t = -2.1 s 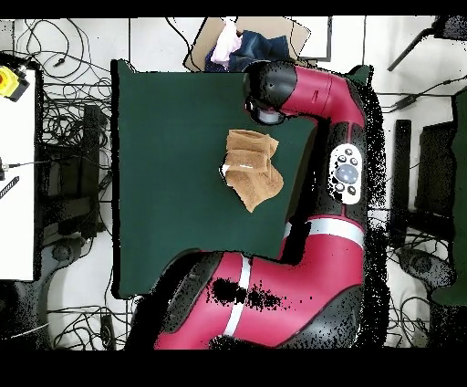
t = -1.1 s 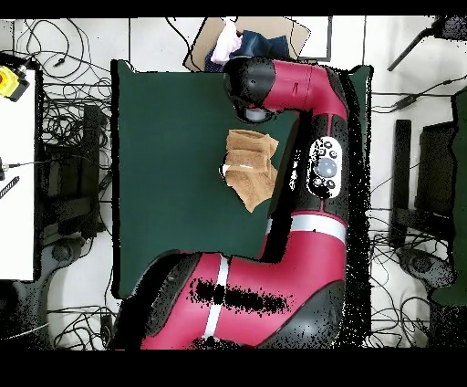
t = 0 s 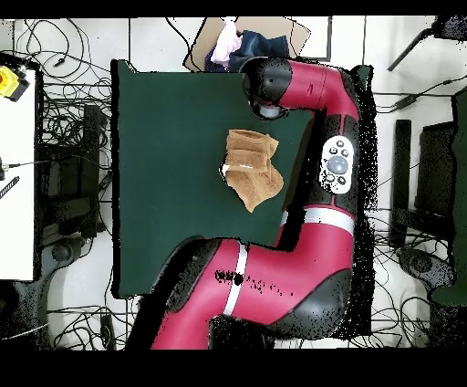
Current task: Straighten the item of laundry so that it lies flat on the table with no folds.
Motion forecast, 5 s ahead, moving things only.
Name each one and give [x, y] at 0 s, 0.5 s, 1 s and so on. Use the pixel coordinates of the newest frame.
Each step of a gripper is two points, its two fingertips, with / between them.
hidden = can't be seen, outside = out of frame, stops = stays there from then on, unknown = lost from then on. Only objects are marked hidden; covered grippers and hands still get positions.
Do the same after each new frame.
gripper: [265, 104]/[279, 105] [264, 99]/[277, 100] [263, 100]/[276, 100] [261, 113]/[274, 114] [259, 122]/[273, 123] [261, 117]/[275, 118] [264, 108]/[278, 108] [256, 111]/[270, 111] stops

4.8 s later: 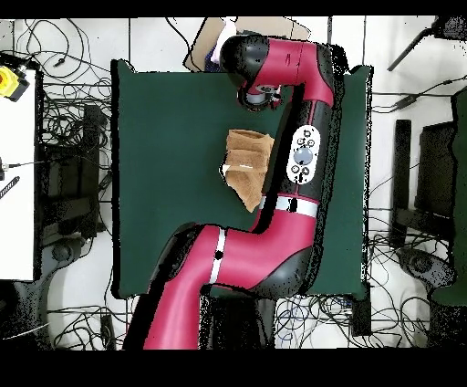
gripper: [257, 109]/[270, 109] [252, 110]/[266, 109] [257, 107]/[271, 107] [273, 111]/[287, 111] [273, 128]/[287, 128] [262, 137]/[276, 136] [258, 138]/[271, 137] [264, 138]/[277, 137] [260, 134]/[274, 133] [254, 137]/[267, 135] [253, 132]/[266, 130]

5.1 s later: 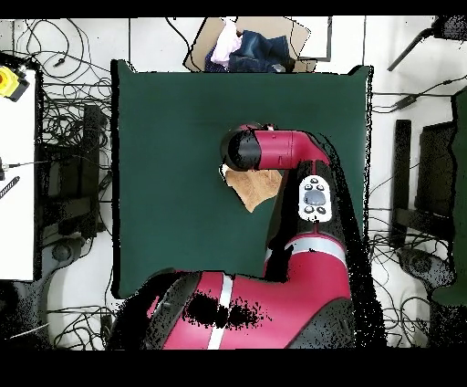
gripper: [253, 131]/[266, 129] [253, 130]/[266, 128] [251, 136]/[264, 134] [255, 145]/[268, 144] [254, 150]/[267, 149] [254, 150]/[267, 149] [255, 151]/[268, 149] [257, 151]/[266, 149] [262, 149]/[262, 149] stops

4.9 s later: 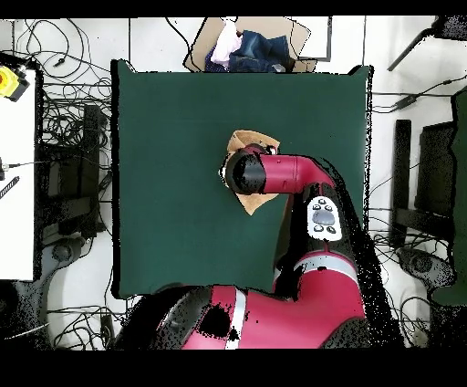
tan towel: [252, 169] [251, 169] [248, 170] [231, 177] [212, 184] [210, 184] [210, 184] [208, 183] [206, 184] [201, 185] [199, 185]
gripper: [260, 151]/[260, 151] [260, 151]/[260, 151] [251, 157]/[251, 157] [210, 172]/[210, 172] [177, 189]/[177, 189] [178, 196]/[178, 196] [185, 191]/[185, 191] [172, 192]/[172, 192] [171, 203]/[171, 203] [160, 202]/[160, 202] [159, 202]/[159, 202]

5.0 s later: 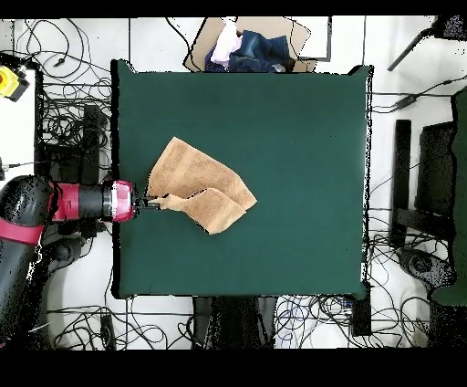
tan towel: [199, 185] [197, 187] [193, 194] [192, 193] [188, 197] [177, 216] [176, 221] [183, 216] [198, 205] [223, 189] [220, 191]
gripper: [159, 202]/[159, 202] [160, 210]/[160, 210] [162, 224]/[162, 224] [158, 219]/[158, 219] [156, 227]/[156, 227] [151, 265]/[151, 265] [156, 266]/[156, 266] [169, 249]/[169, 249] [199, 178]/[199, 178] [261, 187]/[261, 187] [245, 183]/[245, 183]

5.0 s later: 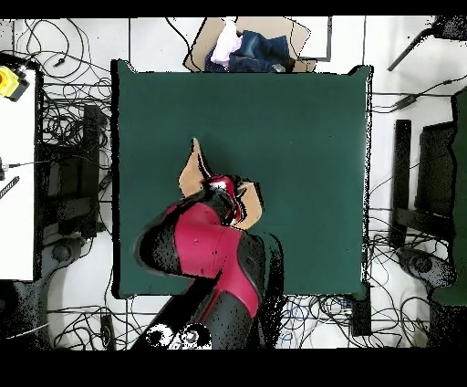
tan towel: [220, 191] [209, 193] [200, 185] [176, 191] [187, 178] [202, 146] [220, 131] [208, 134] [205, 135] [207, 140] [208, 147]
gripper: [245, 183]/[245, 183] [212, 171]/[212, 171] [184, 193]/[184, 193] [173, 199]/[173, 199] [174, 190]/[174, 190] [197, 150]/[197, 150] [210, 135]/[210, 135] [195, 138]/[195, 138] [195, 141]/[195, 141] [217, 159]/[217, 159] [232, 179]/[232, 179]

